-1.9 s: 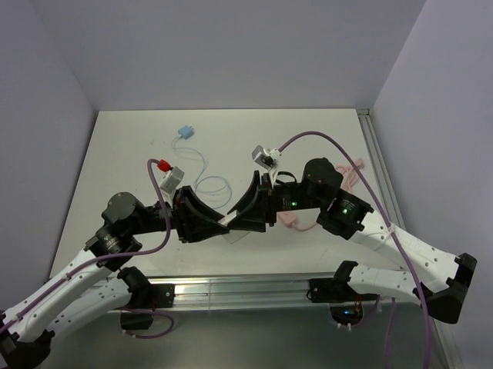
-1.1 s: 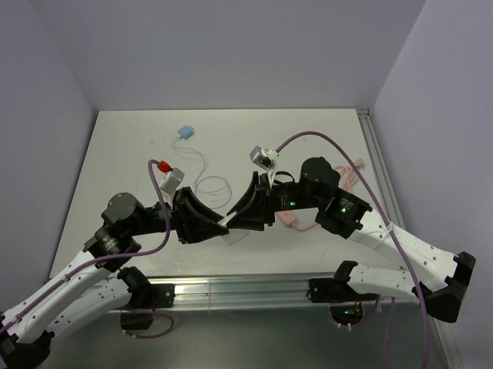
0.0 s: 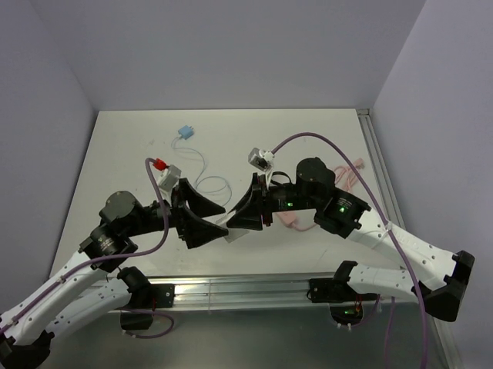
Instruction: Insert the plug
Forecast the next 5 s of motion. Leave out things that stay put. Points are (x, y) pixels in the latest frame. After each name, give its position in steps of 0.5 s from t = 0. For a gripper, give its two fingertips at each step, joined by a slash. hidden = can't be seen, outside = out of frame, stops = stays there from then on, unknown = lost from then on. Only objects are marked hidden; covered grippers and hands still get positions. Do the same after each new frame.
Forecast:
white plug adapter: (233, 227) (259, 203) (273, 196) (273, 190) stops
robot's left gripper: (224, 209)/(228, 228) (183, 187)/(205, 190) (188, 193)/(208, 196) (190, 194)/(207, 196) (192, 195)/(209, 197) (192, 195)/(209, 198) (193, 196)/(210, 198) (193, 196)/(209, 199) (194, 195)/(213, 196) (190, 172)/(213, 162) (178, 145)/(200, 131)
robot's right gripper: (226, 222)/(227, 215) (253, 200)/(260, 195) (266, 193)/(273, 188) (264, 188)/(271, 182) (265, 186)/(271, 181) (264, 187)/(270, 182) (264, 188)/(270, 184) (264, 189)/(271, 185) (262, 196)/(277, 188) (266, 177)/(291, 171) (272, 194)/(296, 192)

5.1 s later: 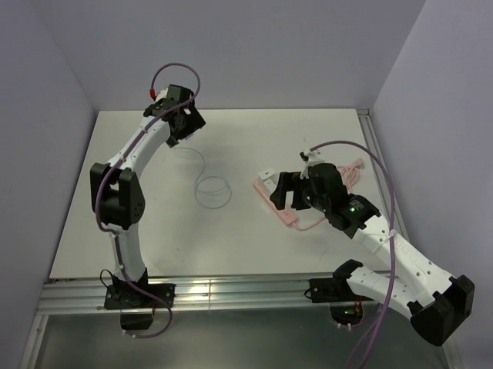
blue corded charger plug: (186, 132) (187, 131) (188, 130) (189, 129) (194, 119) (217, 149) (227, 174) (230, 180) (233, 186) (233, 184) (231, 182)
robot's left gripper: (177, 142)/(198, 128) (158, 151)/(175, 138) (176, 149)/(180, 146) (178, 132)/(178, 132) (184, 117)/(184, 117) (204, 145)/(204, 145) (216, 169)/(216, 169) (221, 178)/(221, 178) (222, 180)/(223, 180) (222, 175)/(222, 174) (224, 175)/(224, 175)
robot's right gripper: (271, 197)/(295, 194) (271, 204)/(294, 200) (271, 203)/(294, 200) (272, 202)/(295, 199) (271, 199)/(294, 195) (259, 206)/(274, 193) (245, 197)/(260, 176) (235, 197)/(253, 179) (225, 192)/(249, 180) (222, 191)/(243, 182) (224, 187)/(241, 181)

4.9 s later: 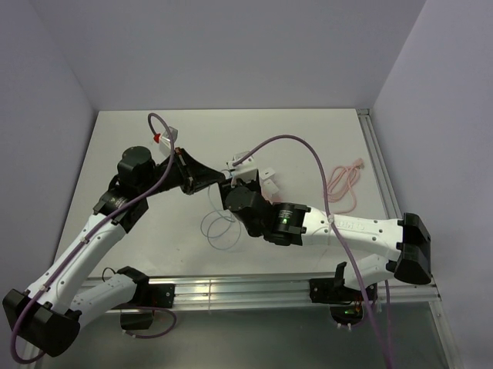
blue corded charger plug: (231, 183) (229, 181) (255, 184) (241, 203) (236, 210) (236, 209) (236, 208) (236, 204) (227, 202) (218, 213) (217, 228)
robot's left gripper: (223, 175)/(223, 175) (222, 182)/(227, 170) (205, 178)/(215, 171) (222, 185)/(223, 186) (229, 197)/(228, 202) (231, 200)/(231, 208) (233, 205)/(232, 210) (232, 200)/(233, 205) (221, 194)/(224, 199) (213, 206)/(216, 211) (211, 224)/(213, 229)
robot's right gripper: (224, 186)/(241, 180) (228, 183)/(237, 181) (248, 189)/(256, 185) (237, 216)/(239, 208) (232, 215)/(233, 208) (232, 216)/(233, 208) (230, 217)/(231, 209) (228, 215)/(232, 200) (247, 212)/(258, 196) (271, 164)/(290, 154) (232, 200)/(231, 180)

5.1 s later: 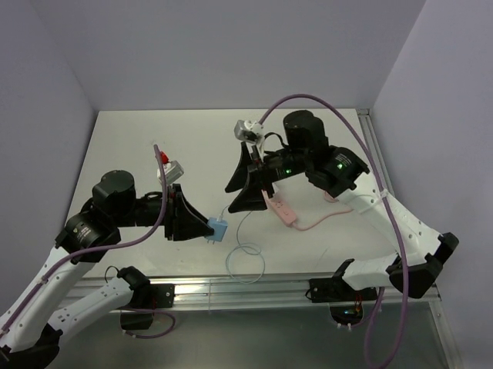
blue corded charger plug: (216, 230) (216, 231) (217, 232) (223, 236) (269, 203) hidden (284, 199) stops
robot's left gripper: (211, 225)/(213, 230) (213, 226)/(214, 232) (213, 227)/(214, 232) (204, 213)/(214, 226) (180, 191)/(200, 196) (194, 195)/(212, 200) (196, 197)/(213, 202) (196, 198)/(214, 203) stops
robot's right gripper: (228, 209)/(226, 190) (219, 231)/(214, 215) (215, 233)/(213, 224) (223, 235)/(223, 228) (269, 200)/(276, 196) (290, 198)/(297, 194) (280, 197)/(286, 193) (278, 200)/(284, 195) stops

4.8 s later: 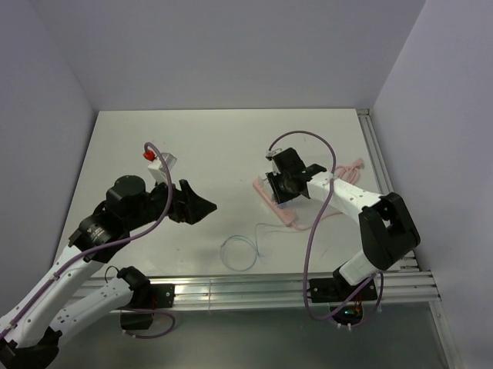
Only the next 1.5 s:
robot's right gripper: (276, 200)/(283, 197) (275, 202)/(282, 199) (269, 207)/(284, 202) (274, 189)/(300, 185)

